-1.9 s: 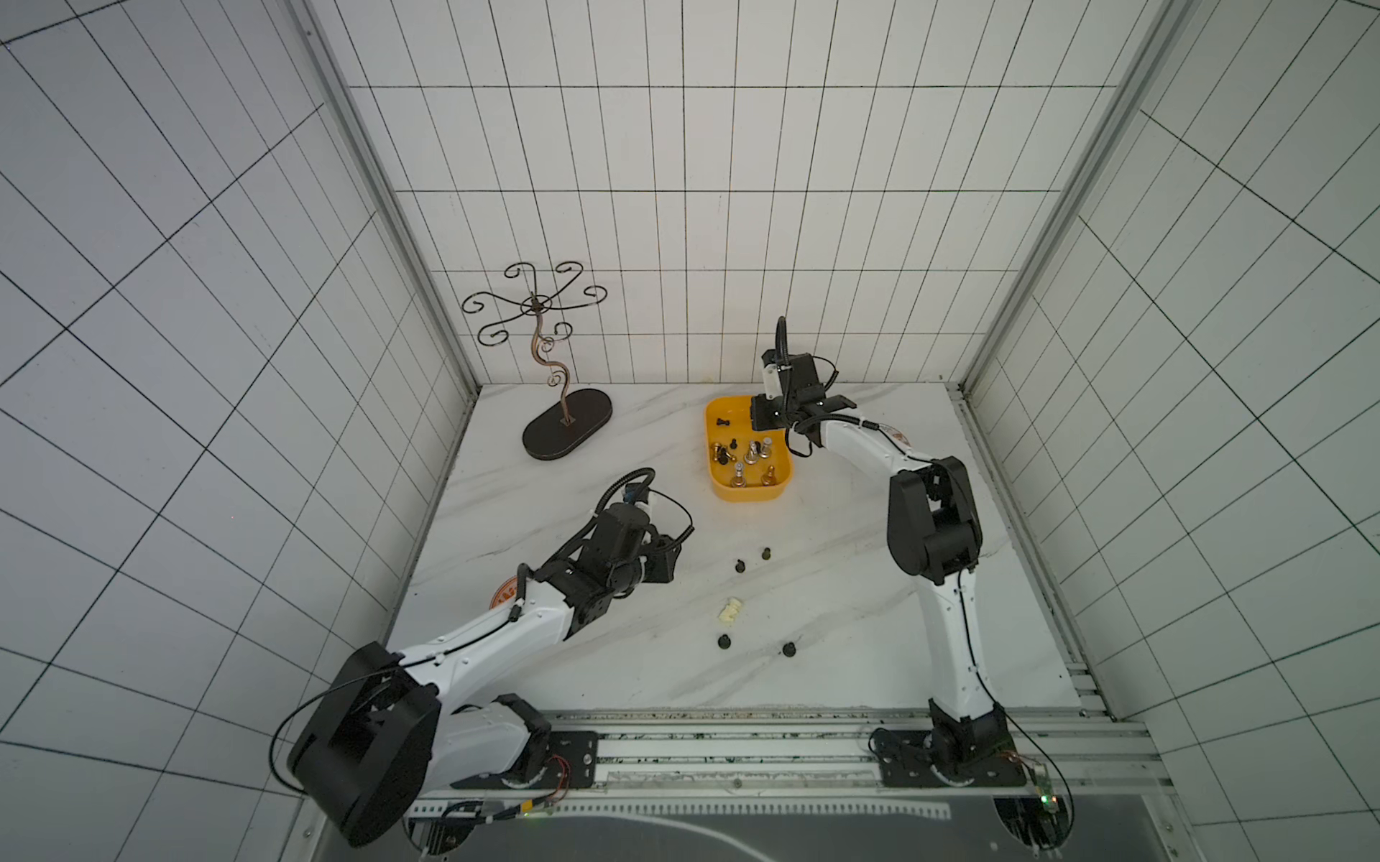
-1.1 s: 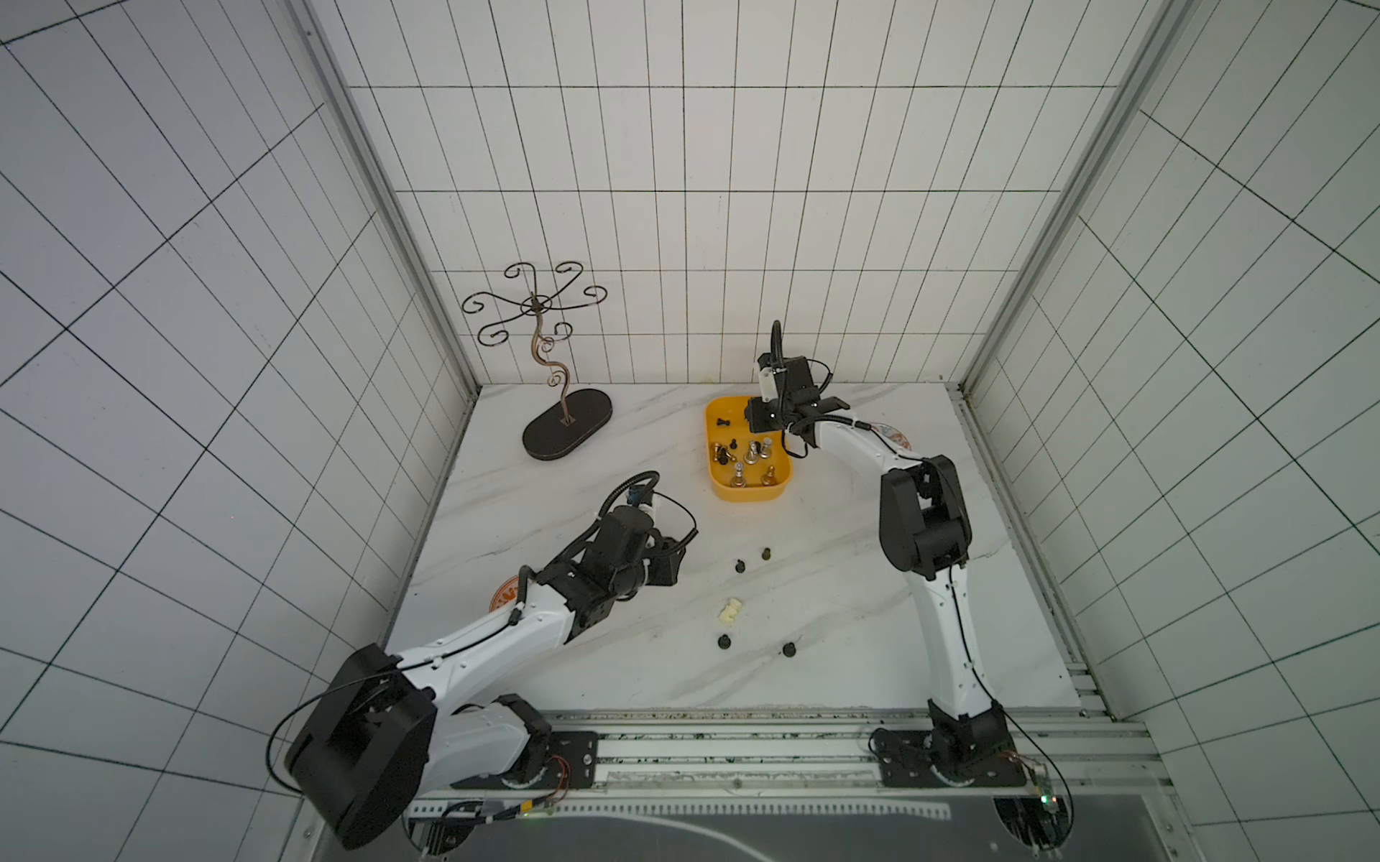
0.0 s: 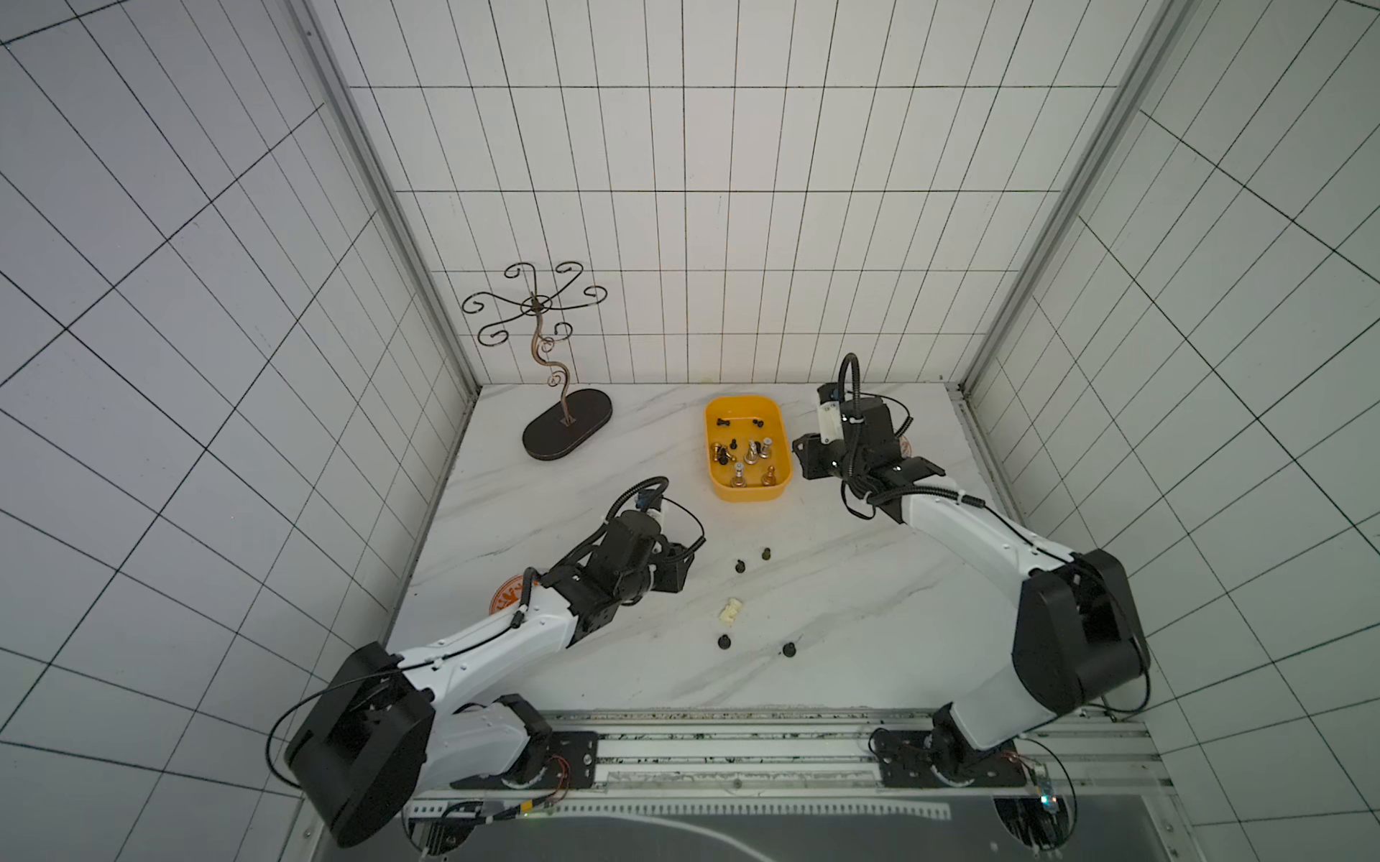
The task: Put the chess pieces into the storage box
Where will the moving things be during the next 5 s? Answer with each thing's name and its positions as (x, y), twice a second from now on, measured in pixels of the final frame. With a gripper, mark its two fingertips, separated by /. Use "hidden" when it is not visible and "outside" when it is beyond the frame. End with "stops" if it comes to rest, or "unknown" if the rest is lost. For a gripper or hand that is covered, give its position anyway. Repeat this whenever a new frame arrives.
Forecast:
left gripper: (679, 545)/(694, 554) (703, 553)/(718, 564) (735, 550)/(752, 561) (740, 556)/(757, 567) (741, 552)/(753, 561) (744, 535)/(755, 543) (747, 519)/(756, 525) (745, 491)/(754, 497) (740, 458)/(749, 463) (735, 427)/(744, 431) (729, 420)/(746, 425)
right gripper: (791, 444)/(804, 435) (828, 512)/(841, 503) (835, 541)/(848, 533) (835, 547)/(848, 539) stops

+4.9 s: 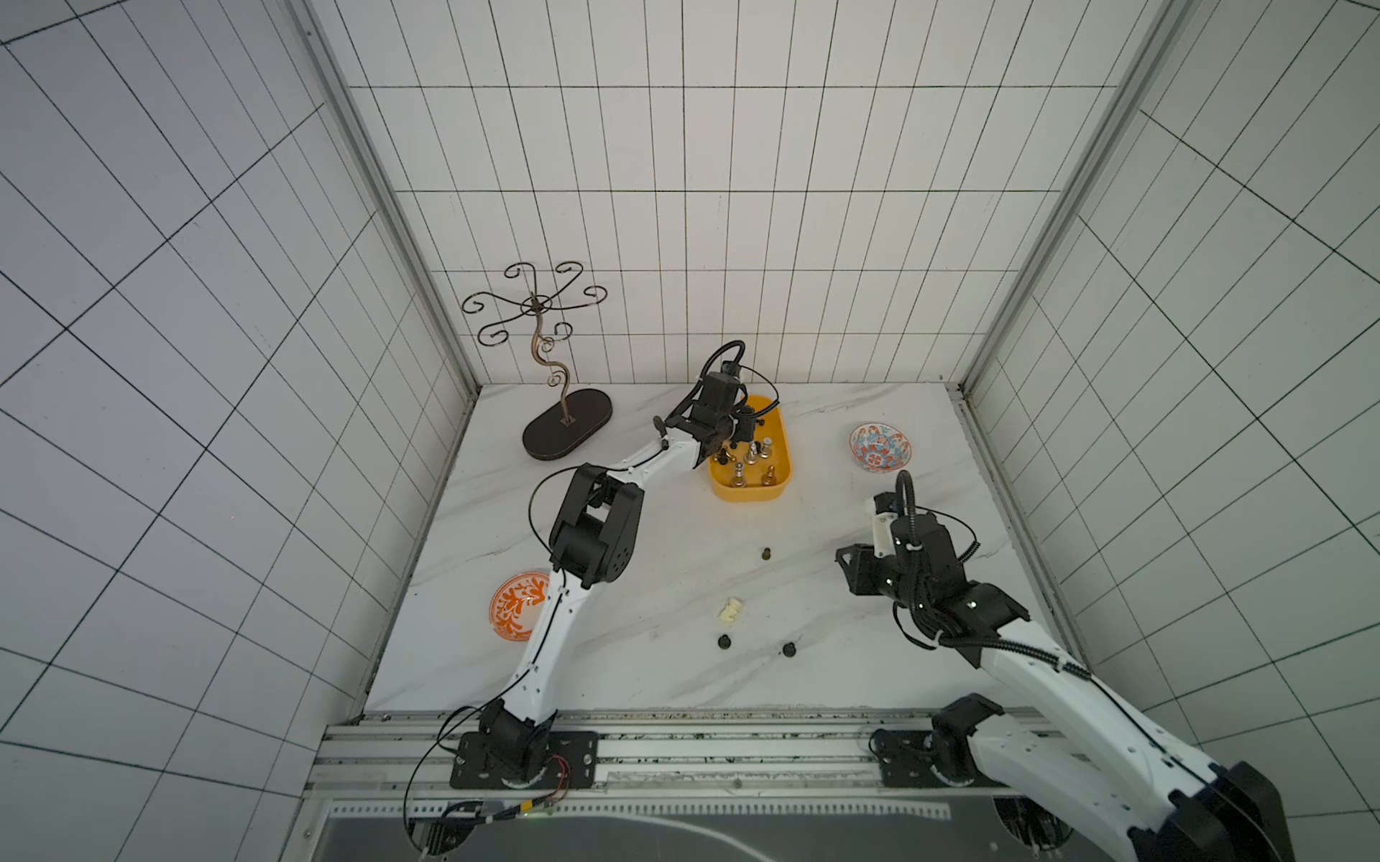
left gripper: (731, 429)/(748, 433) (722, 397)/(740, 401) (688, 457)/(705, 461) (670, 490)/(687, 495) (657, 519)/(674, 524) (664, 527)/(682, 533) stops
right gripper: (834, 554)/(847, 545) (837, 554)/(850, 545) (832, 556)/(845, 547) (811, 560)/(824, 550) (786, 557)/(799, 546) (767, 548)/(780, 537) (761, 553)/(774, 542) stops

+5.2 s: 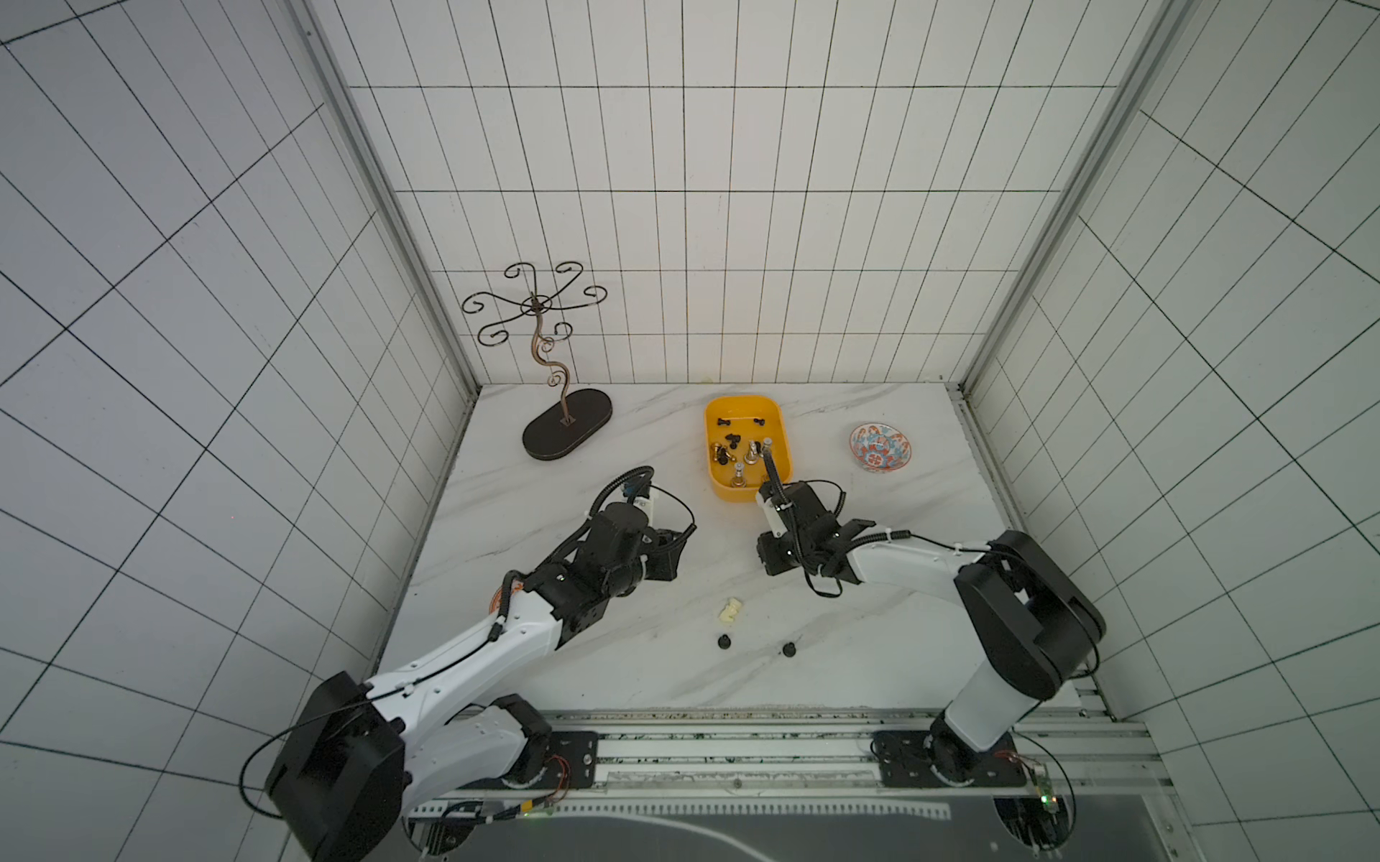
left gripper: (668, 532)/(686, 539) (668, 530)/(686, 537) (666, 530)/(684, 534) (665, 540)/(682, 544) (665, 547)/(682, 551) (666, 552)/(683, 556) (671, 564)/(687, 571) (688, 586)/(703, 596) (709, 610)/(724, 623) (720, 625)/(735, 638) (720, 631)/(735, 642)
right gripper: (763, 556)/(770, 550) (763, 556)/(770, 550) (744, 461)/(750, 455) (740, 441)/(748, 436) (738, 423)/(747, 418) (739, 409)/(751, 403) (764, 420)/(777, 412) (791, 471)/(804, 463) (809, 539)/(822, 530) stops

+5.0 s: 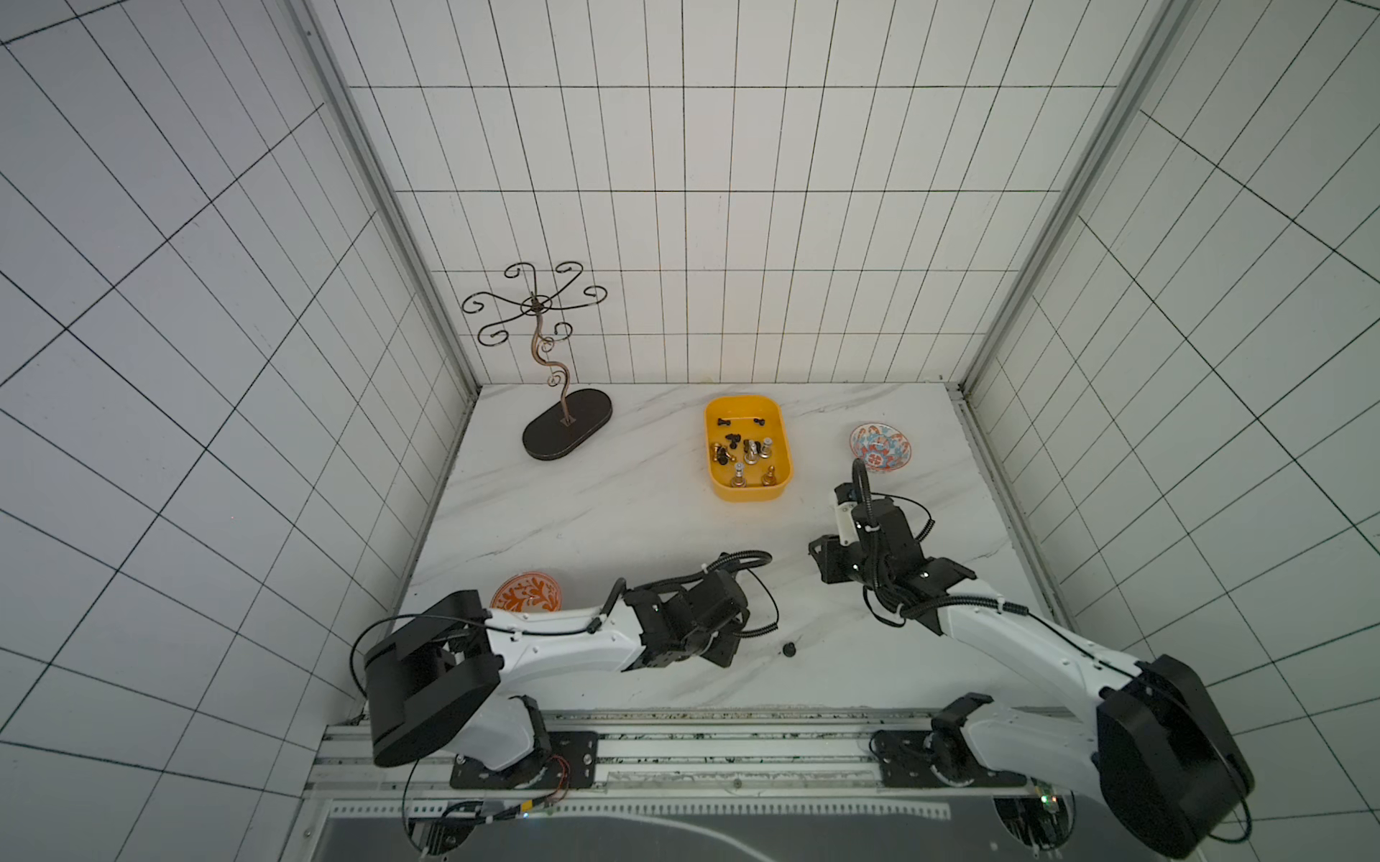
left gripper: (720, 631)/(735, 642) (720, 634)/(733, 644) (722, 634)/(731, 642) (722, 634)/(731, 642) (746, 603)/(755, 610) (733, 483)/(742, 488) (743, 430)/(752, 434) (746, 415)/(757, 419) (746, 406)/(759, 410) (746, 397)/(761, 401) (731, 400)/(748, 404)

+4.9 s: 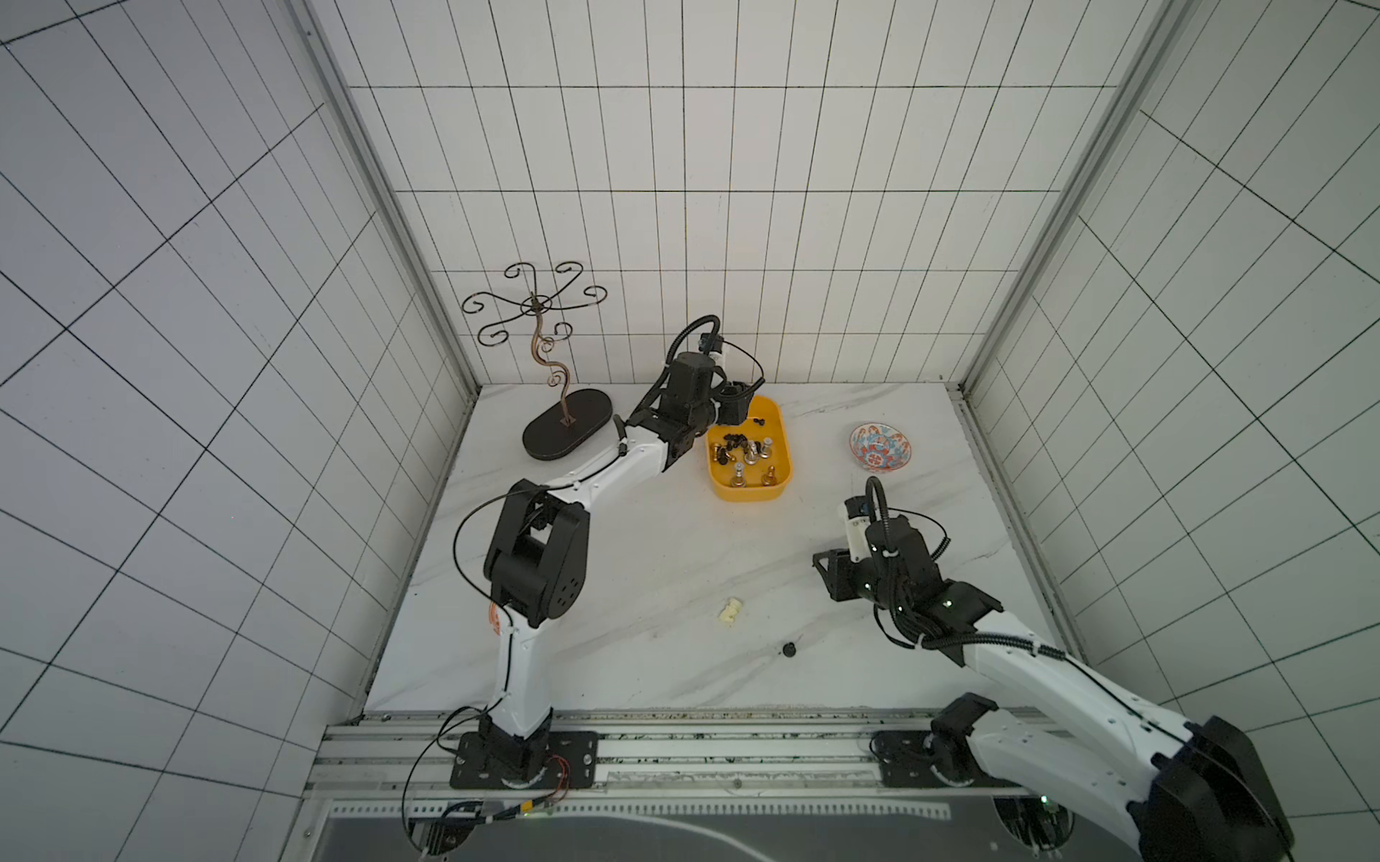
left gripper: (735, 386)/(753, 390) (712, 455)/(730, 462) (690, 524)/(707, 532) (684, 565)/(701, 573) (686, 571)/(703, 580) stops
right gripper: (813, 558)/(826, 550) (815, 573)/(828, 563) (817, 586)/(830, 575) (802, 603)/(815, 593) (781, 636)/(793, 623) (781, 646)/(793, 634) (781, 651)/(793, 640) (783, 651)/(791, 642) (784, 651)/(791, 642) stops

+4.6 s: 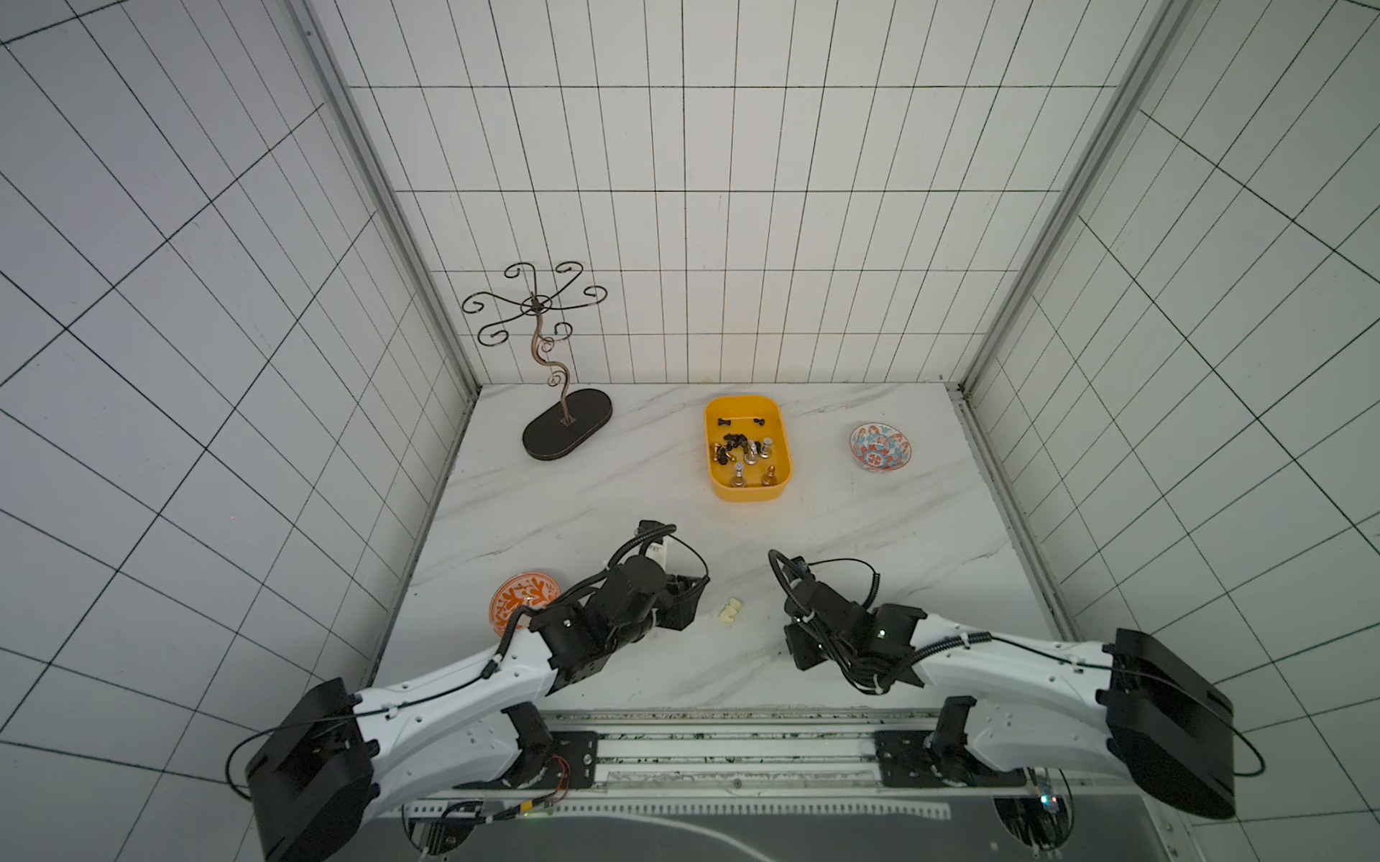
left gripper: (690, 575)/(707, 584) (690, 575)/(707, 584) (690, 575)/(707, 584) (691, 575)/(708, 584) (692, 575)/(710, 584) (694, 575)/(712, 584) (694, 581)/(712, 591) (695, 587)/(712, 598) (697, 595)/(714, 606) (702, 600)/(719, 611) (716, 602)/(734, 615)
right gripper: (787, 640)/(793, 631) (789, 641)/(795, 632) (790, 642)/(797, 633) (785, 603)/(791, 595) (769, 506)/(775, 499) (753, 409)/(759, 403) (745, 428)/(754, 422) (746, 405)/(759, 398) (763, 395)/(776, 386) (791, 449)/(804, 441) (811, 498)/(824, 489)

